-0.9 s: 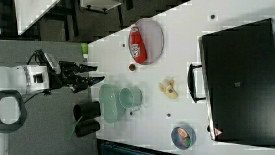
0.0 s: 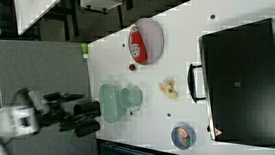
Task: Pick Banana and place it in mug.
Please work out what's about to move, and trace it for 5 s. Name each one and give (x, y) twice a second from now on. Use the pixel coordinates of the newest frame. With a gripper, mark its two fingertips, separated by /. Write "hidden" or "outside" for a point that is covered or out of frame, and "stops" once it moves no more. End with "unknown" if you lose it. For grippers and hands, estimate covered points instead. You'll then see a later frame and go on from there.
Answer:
yellow plush peeled banana: (168, 89) (168, 89) (168, 89) (168, 89) (168, 89) (166, 89) (163, 88) (138, 87) (110, 88) (105, 95) (110, 101)
black two-finger robot gripper: (84, 96)/(95, 116) (118, 93)/(130, 107) (149, 90)/(162, 98) (157, 83)/(170, 90) (164, 86)/(173, 91) (166, 89)/(171, 92) (163, 88)/(167, 91) (139, 88)/(143, 90) (112, 88)/(116, 91) (107, 95)/(110, 98) (112, 101)/(115, 103)

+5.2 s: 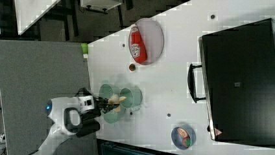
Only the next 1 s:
yellow plush peeled banana: (115, 102) (123, 100) (129, 98)
black two-finger robot gripper: (116, 102)/(119, 105) (115, 97)/(121, 104) (114, 92)/(123, 102)

